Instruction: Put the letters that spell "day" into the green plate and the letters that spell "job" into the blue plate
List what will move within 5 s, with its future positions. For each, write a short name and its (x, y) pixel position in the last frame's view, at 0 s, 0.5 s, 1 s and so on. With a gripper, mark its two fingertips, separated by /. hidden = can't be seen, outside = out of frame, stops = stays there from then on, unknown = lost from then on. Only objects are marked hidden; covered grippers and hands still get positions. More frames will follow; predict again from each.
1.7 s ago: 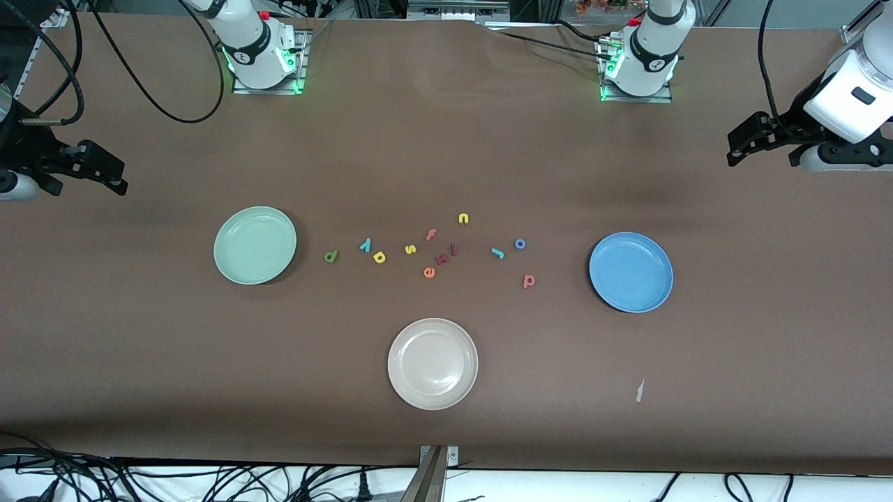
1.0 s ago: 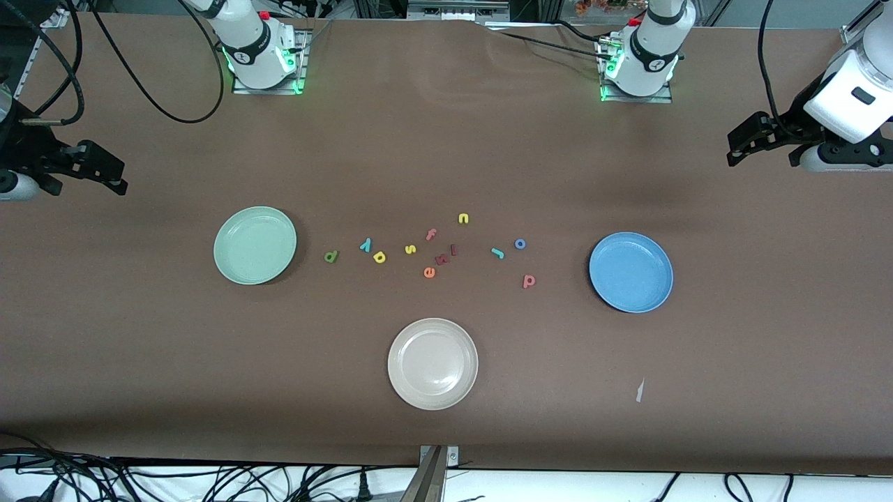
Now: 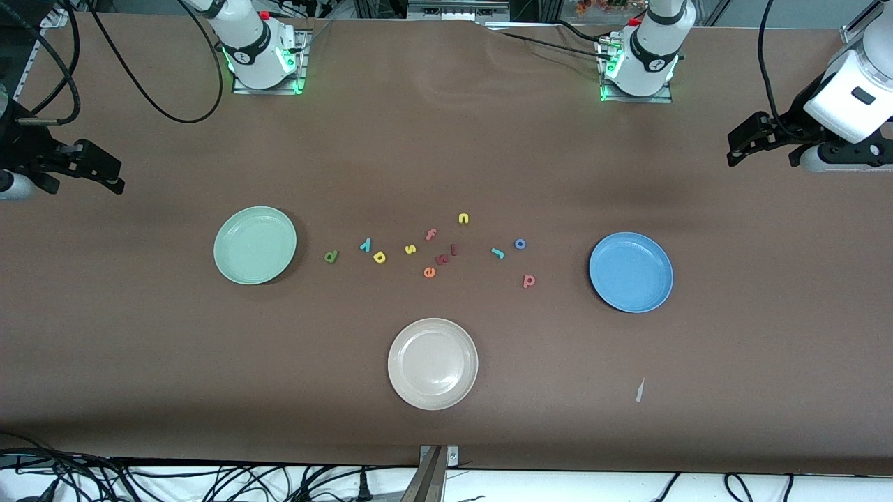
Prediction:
robot's right gripper: (60, 189)/(120, 189) (60, 188)/(119, 188) (61, 186)/(119, 188) (61, 186)/(120, 187) (60, 185)/(119, 187) (58, 185)/(117, 187) (59, 179)/(117, 185) (64, 177)/(121, 183) (68, 175)/(125, 181) (72, 175)/(129, 180) (79, 174)/(136, 179)

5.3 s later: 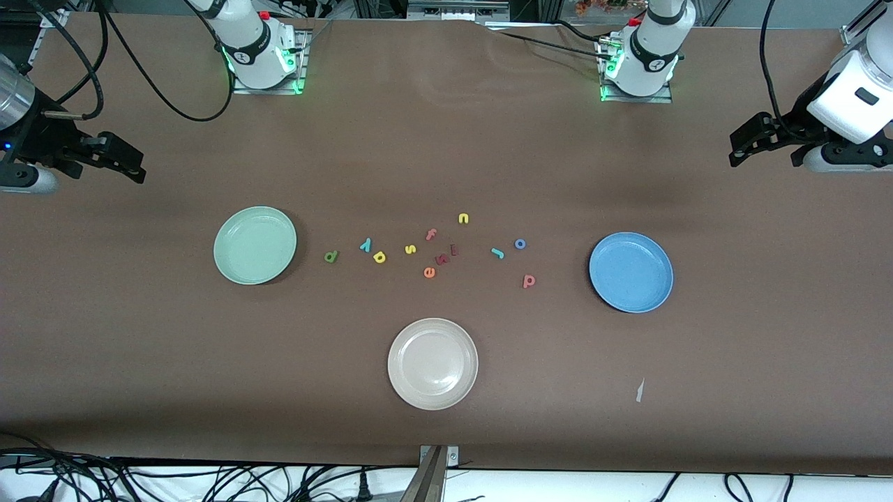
robot's right gripper: (83, 174)/(140, 178) (83, 173)/(141, 177) (83, 172)/(141, 177) (96, 170)/(154, 173) (124, 169)/(179, 168) (133, 167)/(187, 163) (220, 212)/(270, 205) (272, 254)/(317, 250) (285, 256)/(324, 258) (294, 244)/(328, 252) (319, 242)/(351, 253)

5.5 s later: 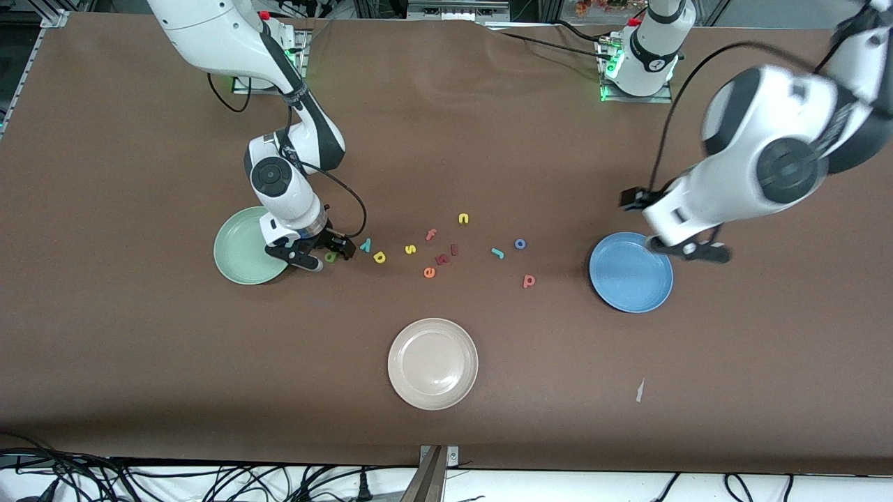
green letter d: (331, 257) (329, 259) (327, 262) (322, 262) (306, 256) (251, 242) (257, 245) hidden hidden hidden (258, 245)
robot's left gripper: (633, 203)/(680, 210) (543, 248)/(583, 261) (506, 274)/(543, 283) (509, 279)/(543, 287) (520, 278)/(535, 282) (528, 276)/(539, 279) (599, 270)/(611, 272) (650, 273)/(662, 275) (639, 271)/(656, 275) (626, 270)/(664, 279) (613, 262)/(652, 274)
robot's right gripper: (316, 246)/(346, 257) (326, 251)/(344, 257) (325, 256)/(335, 259) (324, 258)/(328, 259) (316, 250)/(319, 251) (253, 232)/(257, 232) (238, 223)/(262, 225) (282, 226)/(314, 231) (324, 238)/(355, 245) (344, 238)/(374, 245) (350, 240)/(377, 246)

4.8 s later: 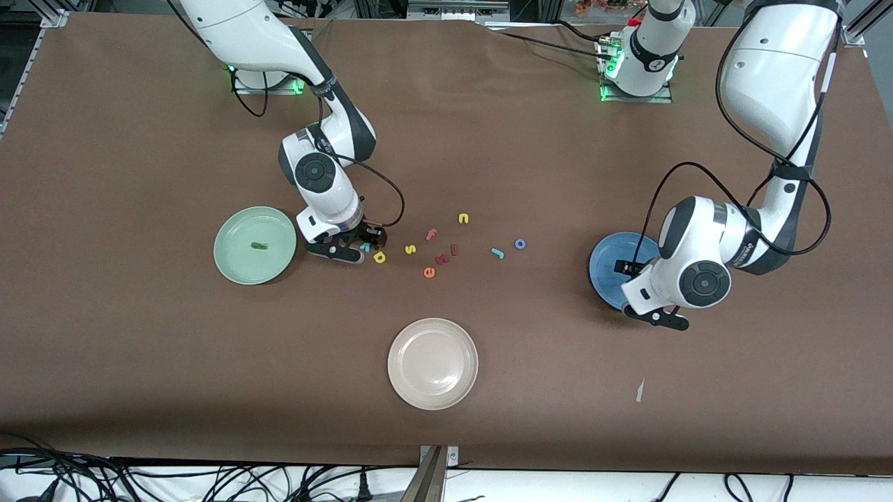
teal letter y: (366, 245) (366, 245) (366, 245) hidden (276, 238) (273, 235) (271, 233) hidden (271, 233) stops
robot's left gripper: (625, 268)/(663, 277) (577, 256)/(616, 266) (527, 248)/(565, 250) (508, 245)/(542, 241) (507, 245)/(534, 242) (515, 246)/(526, 244) (544, 246)/(555, 246) (608, 262)/(620, 264) (647, 265)/(657, 268) (630, 261)/(652, 267) (566, 247)/(604, 251)
robot's right gripper: (348, 240)/(376, 246) (351, 241)/(375, 246) (360, 244)/(369, 246) (356, 247)/(360, 247) (303, 239)/(308, 240) (254, 222)/(264, 223) (242, 223)/(277, 225) (300, 244)/(337, 247) (340, 251)/(376, 256) (359, 250)/(392, 256) (361, 253)/(391, 259)

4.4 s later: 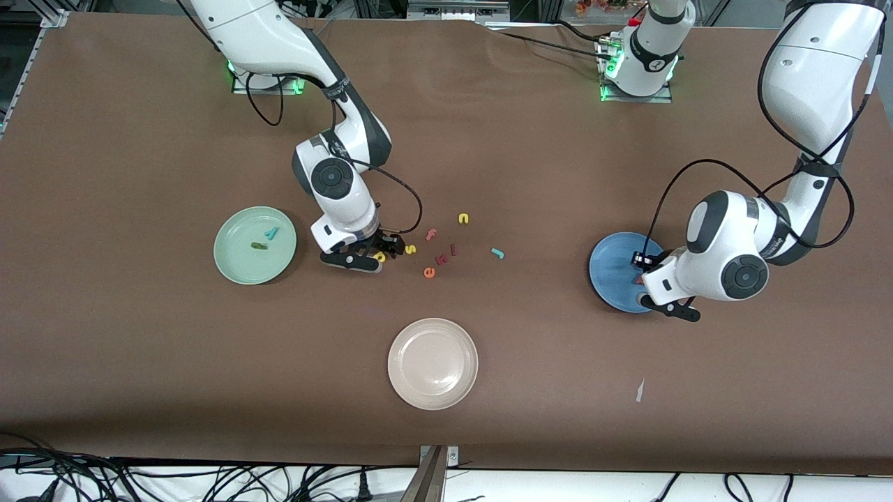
yellow letter a: (380, 257) (380, 257) (380, 257) (376, 259) (346, 258) (285, 242) (229, 223) (226, 223) (242, 243) (250, 252) (250, 252)
robot's left gripper: (636, 261)/(653, 267) (577, 249)/(614, 256) (514, 247)/(550, 240) (497, 251)/(518, 238) (486, 258)/(505, 246) (487, 255)/(501, 245) (493, 252)/(497, 250) (516, 245)/(520, 243) (593, 256)/(598, 254) (618, 253)/(622, 253) (606, 251)/(622, 250)
robot's right gripper: (359, 249)/(392, 255) (360, 253)/(391, 258) (369, 257)/(388, 260) (370, 261)/(382, 263) (347, 258)/(360, 259) (266, 242)/(279, 242) (220, 223)/(234, 222) (219, 222)/(233, 221) (221, 239)/(236, 239) (212, 246)/(251, 243) (208, 241)/(249, 238)

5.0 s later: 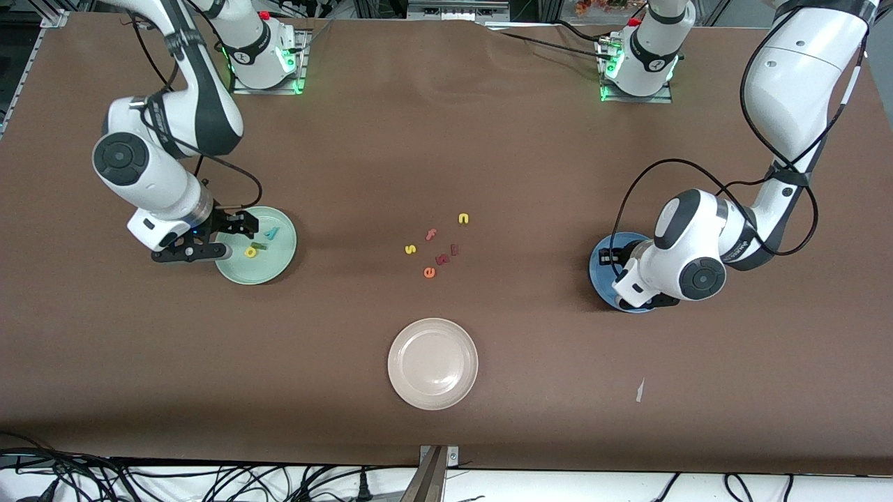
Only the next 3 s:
robot's left gripper: (605, 251)/(623, 250) (605, 256)/(643, 253) (640, 231)/(687, 237) (680, 203)/(735, 213) (721, 180)/(779, 189) (718, 168)/(775, 176) (719, 170)/(775, 177)
robot's right gripper: (207, 239)/(249, 236) (174, 198)/(225, 195) (152, 158)/(207, 153) (140, 146)/(195, 140) (114, 149)/(169, 145) (117, 150)/(171, 146) (124, 156)/(178, 151)

